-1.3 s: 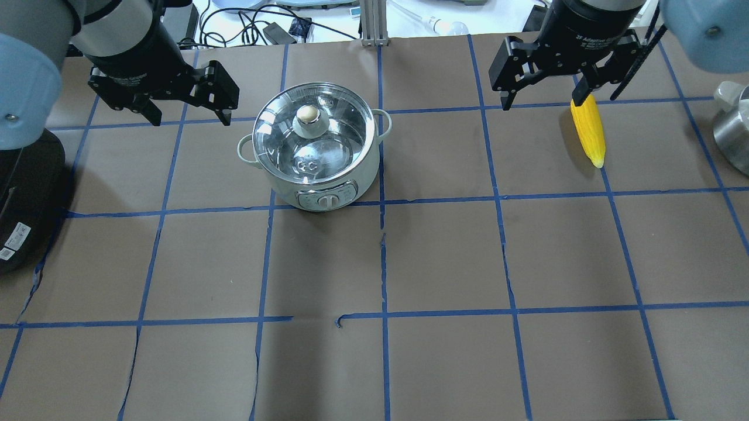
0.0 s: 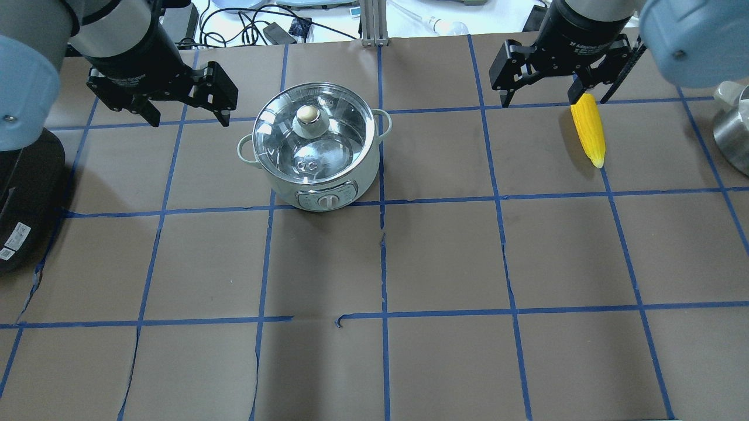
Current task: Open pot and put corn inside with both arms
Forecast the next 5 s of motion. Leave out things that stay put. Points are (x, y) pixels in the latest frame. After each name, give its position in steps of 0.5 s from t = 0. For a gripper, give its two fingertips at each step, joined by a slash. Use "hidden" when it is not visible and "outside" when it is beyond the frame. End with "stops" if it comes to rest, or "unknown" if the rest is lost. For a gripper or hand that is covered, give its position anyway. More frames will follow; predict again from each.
glass pot lid: (314, 132) (314, 132) (314, 132) (314, 132) (314, 132) (314, 132) (314, 132) (314, 132) (314, 132) (316, 129) (280, 121)
yellow corn cob: (589, 129) (589, 129) (589, 129) (589, 129) (589, 129) (589, 129) (590, 129) (593, 124) (567, 113) (513, 97) (465, 104)
robot's left gripper: (164, 124)/(227, 122) (163, 123)/(226, 121) (164, 123)/(227, 121) (164, 123)/(226, 122) (176, 122)/(236, 120) (205, 113)/(260, 109) (246, 118)/(296, 112) (272, 118)/(318, 114) (289, 121)/(332, 118) (300, 120)/(327, 119) (291, 106)/(316, 104)
robot's right gripper: (506, 102)/(568, 99) (534, 83)/(589, 82) (558, 87)/(608, 87) (569, 99)/(614, 99) (573, 116)/(613, 116) (570, 121)/(607, 121) (572, 122)/(604, 122) (582, 116)/(599, 116) (553, 103)/(569, 102) (495, 83)/(511, 81) (455, 86)/(471, 83)

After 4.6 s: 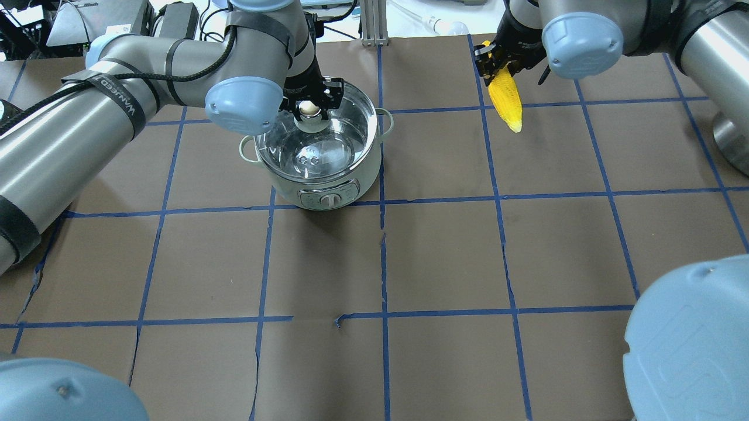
glass pot lid: (316, 129) (271, 120) (217, 123) (170, 150) (158, 176) (162, 195) stops
yellow corn cob: (502, 94) (457, 106) (408, 123) (351, 137) (311, 141) stops
robot's left gripper: (301, 118)/(325, 117) (282, 104)/(307, 102) (201, 108)/(226, 107) (146, 139)/(168, 143) (148, 168)/(167, 172) (149, 187)/(168, 191) (140, 183)/(169, 191) (124, 152)/(159, 161) (128, 122)/(173, 123) (159, 120)/(218, 120) (170, 126)/(231, 127)
robot's right gripper: (488, 82)/(504, 80) (446, 88)/(462, 85) (397, 108)/(414, 108) (341, 116)/(358, 118) (308, 125)/(324, 127) (301, 129)/(329, 133) (294, 118)/(339, 123) (371, 79)/(422, 78) (460, 91)/(517, 87) (483, 94)/(546, 85) (493, 93)/(556, 87)

